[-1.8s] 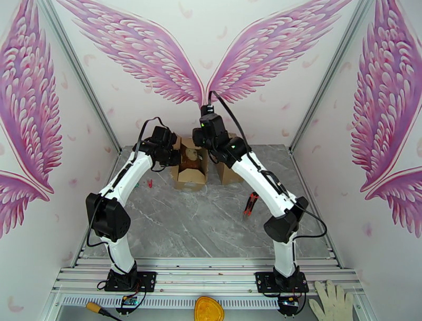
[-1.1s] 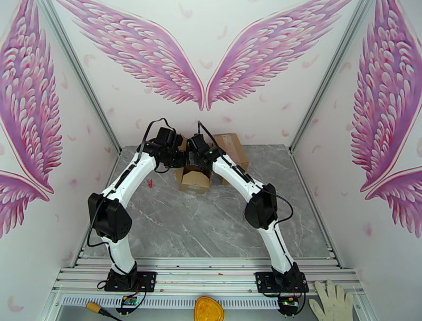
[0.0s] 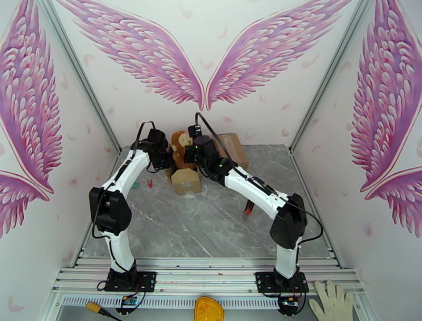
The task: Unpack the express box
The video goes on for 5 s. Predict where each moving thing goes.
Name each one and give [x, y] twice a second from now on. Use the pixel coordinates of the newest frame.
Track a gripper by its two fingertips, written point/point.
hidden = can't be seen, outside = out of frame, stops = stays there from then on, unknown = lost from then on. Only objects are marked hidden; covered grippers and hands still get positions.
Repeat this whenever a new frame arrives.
small cardboard box with flaps: [184, 169] [173, 165] [164, 163] stops
brown plush toy: [183, 151] [189, 138] [190, 153] [190, 171] stops
long taped cardboard box: [231, 159] [231, 159] [231, 159] [231, 159] [231, 159] [231, 159] [230, 159] [228, 159] [226, 165] [225, 175] [224, 180]
left gripper: [173, 166]/[173, 162] [162, 161]/[161, 158] [153, 158]/[152, 155] [151, 156]/[150, 152] [162, 144]/[160, 138] [203, 146]/[202, 138] [219, 156]/[219, 148] [222, 159]/[222, 152] [221, 168]/[221, 161] [219, 179]/[219, 172] [213, 178]/[214, 172]
right gripper: [185, 151]/[192, 147] [193, 135]/[201, 131] [191, 149]/[198, 145] [185, 169]/[192, 164] [187, 161]/[194, 154] [227, 155]/[229, 148] [230, 158]/[231, 152] [228, 160]/[230, 153] [228, 167]/[229, 161] [228, 175]/[230, 168] [238, 181]/[241, 174]

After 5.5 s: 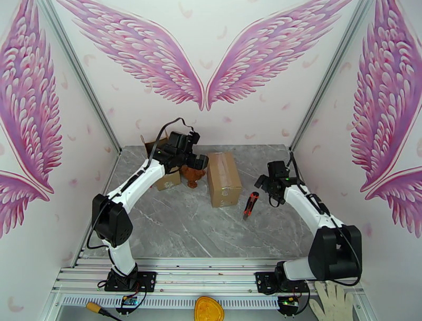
red and black utility knife: [250, 205] [250, 205] [250, 205] [249, 205] [254, 192] [259, 175] [258, 165] [252, 160] [247, 155] [244, 153] [241, 150]
left gripper: [206, 167]/[208, 160] [208, 163]/[209, 156] [208, 162]/[209, 155] [207, 162]/[209, 155] [218, 163]/[215, 153] [231, 165]/[222, 149] [237, 166]/[228, 150] [239, 167]/[233, 154] [241, 168]/[238, 157] [238, 167]/[234, 157] [234, 167]/[230, 157]
right gripper: [255, 188]/[260, 182] [246, 197]/[255, 197] [246, 200]/[254, 202] [247, 202]/[253, 204] [251, 189]/[256, 191] [256, 172]/[261, 174] [255, 163]/[259, 165] [249, 159]/[253, 160] [243, 155]/[247, 156] [237, 152]/[242, 151] [231, 150]/[237, 147]

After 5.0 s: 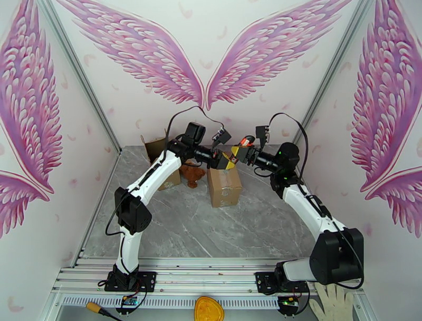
red and black utility knife: [241, 150] [242, 152] [241, 153] [230, 150] [224, 145] [220, 142] [221, 144] [221, 144] [221, 143] [222, 147] [222, 151]
left gripper: [234, 167]/[230, 157] [227, 162]/[225, 155] [218, 156]/[217, 152] [215, 158]/[215, 155] [214, 161]/[214, 158] stops
right gripper: [231, 150]/[237, 147] [234, 150]/[239, 147] [235, 149]/[241, 146] [225, 146]/[230, 144] [219, 139]/[224, 138] [216, 135]/[221, 134] [217, 138]/[222, 137] [217, 138]/[222, 137] [217, 137]/[223, 136] [218, 141]/[224, 140] [218, 145]/[223, 144]

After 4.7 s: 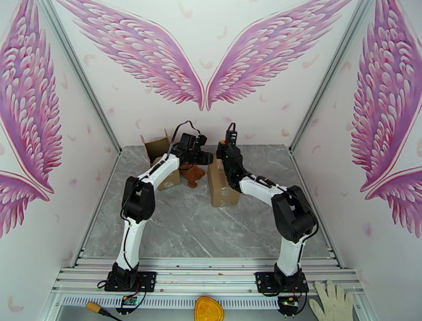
long taped cardboard box: [224, 180] [223, 182] [223, 184] [223, 186] [223, 187] [223, 187] [223, 189] [223, 192] [224, 192] [224, 193] [227, 194]
red and black utility knife: [223, 149] [222, 152] [221, 154] [219, 155] [219, 156] [221, 160] [224, 165] [225, 169] [224, 169] [225, 170] [227, 171]
left gripper: [214, 161]/[214, 159] [213, 164]/[213, 162] [213, 165]/[213, 163] [213, 166]/[213, 163] [213, 165]/[214, 163] [213, 165]/[214, 162] [214, 165]/[215, 162] [215, 165]/[215, 162] [216, 166]/[216, 163] [218, 169]/[219, 166] [220, 170]/[221, 168]
right gripper: [219, 143]/[224, 141] [217, 147]/[223, 145] [216, 149]/[221, 147] [214, 151]/[220, 149] [214, 152]/[219, 150] [215, 156]/[221, 154] [218, 161]/[223, 159] [219, 164]/[224, 162] [218, 164]/[224, 162] [219, 165]/[224, 163] [221, 167]/[227, 165]

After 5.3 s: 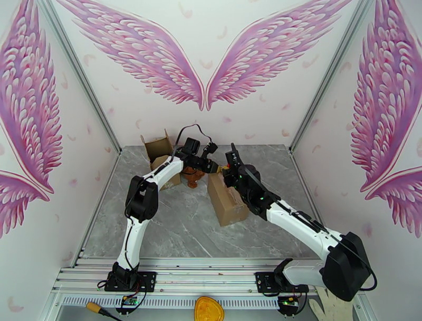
red and black utility knife: [229, 172] [234, 174] [236, 171] [237, 174] [232, 174] [231, 174] [231, 174] [232, 175] [237, 178] [240, 180] [243, 184]
right gripper: [223, 168]/[228, 166] [228, 169]/[233, 167] [229, 165]/[235, 163] [231, 168]/[236, 166] [226, 169]/[231, 167] [225, 169]/[230, 167] [225, 168]/[230, 166] [226, 170]/[232, 168] [231, 172]/[236, 170] [234, 176]/[239, 174] [237, 178]/[242, 176]

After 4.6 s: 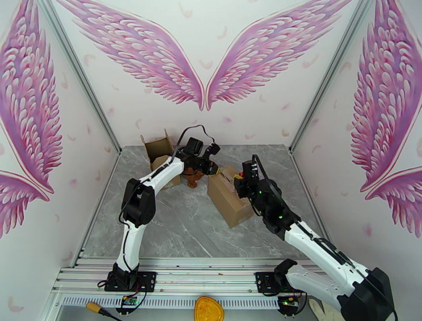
long taped cardboard box: [231, 196] [232, 199] [233, 199] [230, 196] [227, 192] [224, 188] stops
red and black utility knife: [241, 181] [244, 184] [246, 186] [246, 186] [245, 185] [245, 185] [239, 177] [236, 173] [234, 175] stops
left gripper: [219, 173]/[220, 170] [221, 174]/[222, 172] [221, 175]/[222, 172] [218, 173]/[219, 170] [215, 170]/[215, 168] [211, 168]/[212, 165] stops
right gripper: [235, 176]/[240, 174] [237, 179]/[243, 177] [239, 180]/[244, 178] [239, 180]/[244, 178] [239, 180]/[244, 178] [238, 180]/[243, 178] [233, 172]/[238, 170] [231, 168]/[236, 166] [228, 170]/[234, 168] stops

